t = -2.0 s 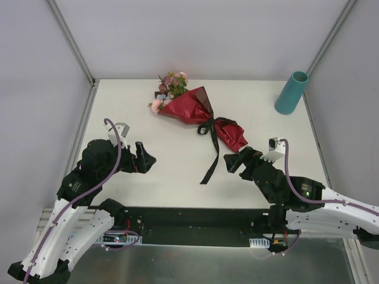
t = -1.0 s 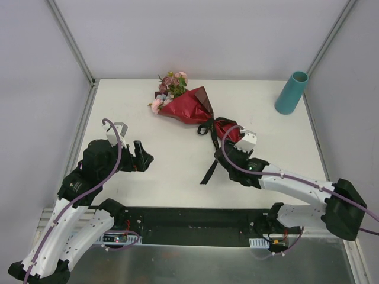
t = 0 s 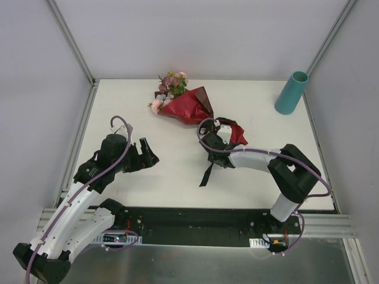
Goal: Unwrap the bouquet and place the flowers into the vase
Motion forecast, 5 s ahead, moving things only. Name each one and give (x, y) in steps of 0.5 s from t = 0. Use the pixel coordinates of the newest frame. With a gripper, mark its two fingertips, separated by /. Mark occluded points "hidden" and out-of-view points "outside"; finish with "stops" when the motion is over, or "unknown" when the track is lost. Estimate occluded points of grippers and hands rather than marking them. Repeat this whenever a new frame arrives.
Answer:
flower bouquet in red wrapping: (194, 110) (190, 118) (189, 123) (188, 125) (188, 125) (187, 127) (184, 132) (181, 134) (180, 134) (177, 132) (176, 129)
black ribbon: (213, 141) (207, 153) (201, 155) (200, 157) (195, 161) (191, 161) (186, 157) (181, 157) (179, 157) (176, 157) (173, 156)
robot's left gripper: (141, 163)/(158, 159) (165, 153)/(178, 147) (191, 160)/(200, 155) (203, 162)/(203, 162) (201, 164)/(201, 164) (194, 167)/(194, 167) (184, 153)/(184, 153) (181, 139)/(181, 139) (181, 140)/(181, 140) (176, 137)/(176, 137) (173, 134)/(173, 134)
robot's right gripper: (215, 156)/(215, 156) (204, 167)/(204, 167) (197, 168)/(197, 168) (196, 170)/(198, 171) (213, 148)/(225, 151) (209, 149)/(218, 149) (212, 151)/(217, 152) (212, 156)/(220, 159) (190, 150)/(197, 154) (189, 155)/(194, 157) (187, 162)/(192, 163)

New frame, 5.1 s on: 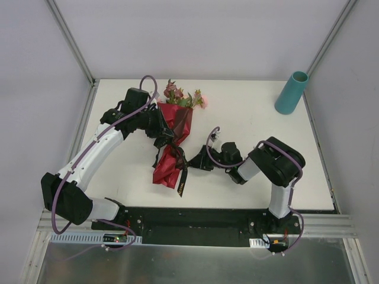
flower bouquet in red wrapping: (175, 129) (177, 131) (178, 134) (180, 135) (182, 135) stops
black ribbon: (172, 155) (174, 155) (177, 155) (179, 155) (183, 155) (187, 154) stops
robot's left gripper: (173, 134)/(173, 134) (173, 135)/(173, 135) (166, 138)/(166, 138) (149, 144)/(149, 144) (136, 142)/(136, 142) (125, 142)/(125, 142) (110, 142)/(110, 142) (99, 144)/(109, 133) (140, 154)/(150, 146) (170, 166)/(180, 160) (180, 166)/(189, 162)
robot's right gripper: (186, 164)/(191, 165) (180, 167)/(183, 168) (195, 163)/(195, 163) (214, 150)/(214, 150) (234, 150)/(234, 150) (251, 149)/(251, 149) (274, 151)/(274, 151) (273, 136)/(278, 142) (239, 144)/(245, 149) (207, 164)/(215, 167) (203, 176)/(205, 177)

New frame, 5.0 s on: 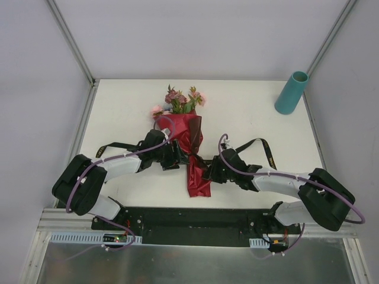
robot's left gripper: (181, 166)/(189, 162) (186, 167)/(192, 164) (189, 166)/(192, 165) stops
robot's right gripper: (203, 176)/(205, 177) (207, 158)/(213, 160) (201, 152)/(206, 151) (195, 156)/(199, 154) (197, 154)/(197, 154) (201, 152)/(201, 152) (204, 145)/(209, 145) (194, 148)/(199, 150) (194, 154)/(199, 157) (196, 154)/(198, 155) (196, 151)/(196, 151)

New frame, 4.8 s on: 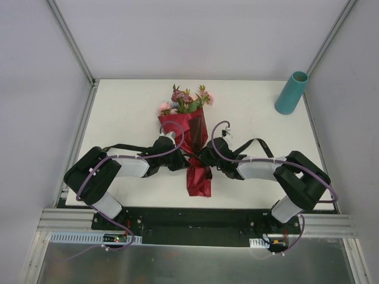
robot's right gripper: (196, 154)/(196, 154) (194, 151)/(195, 151) (192, 154)/(194, 153) (195, 160)/(196, 157) (194, 162)/(195, 159) (194, 158)/(194, 158) (191, 159)/(191, 159) (192, 159)/(192, 159) (195, 149)/(195, 149) (191, 147)/(194, 147) (195, 153)/(199, 155)

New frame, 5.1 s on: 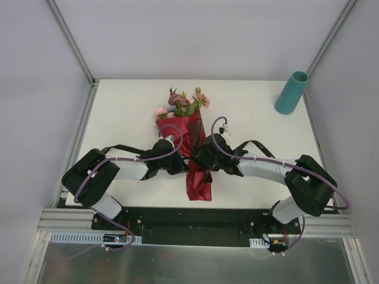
robot's right gripper: (194, 154)/(197, 156) (193, 156)/(196, 159) (198, 152)/(198, 152) (197, 150)/(199, 152) (194, 155)/(197, 158) (196, 154)/(196, 154) (199, 147)/(200, 147) (194, 151)/(198, 155) (194, 153)/(197, 156) (200, 149)/(200, 149) (194, 151)/(199, 155)

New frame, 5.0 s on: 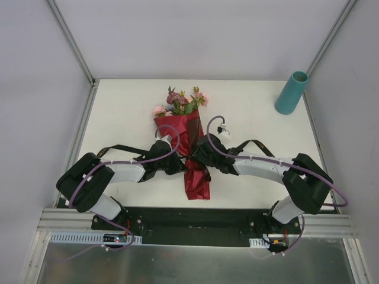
black ribbon: (188, 156) (188, 156) (189, 156) (189, 156) (189, 156) (190, 156) (192, 155) (195, 155) stops
robot's right gripper: (193, 152)/(198, 156) (196, 155)/(197, 155) (205, 146)/(205, 146) (194, 153)/(199, 154) (194, 158)/(200, 156) (198, 153)/(198, 153) (212, 144)/(212, 144) (204, 144)/(210, 147) (197, 150)/(203, 155) (219, 145)/(224, 148) (200, 147)/(205, 151)

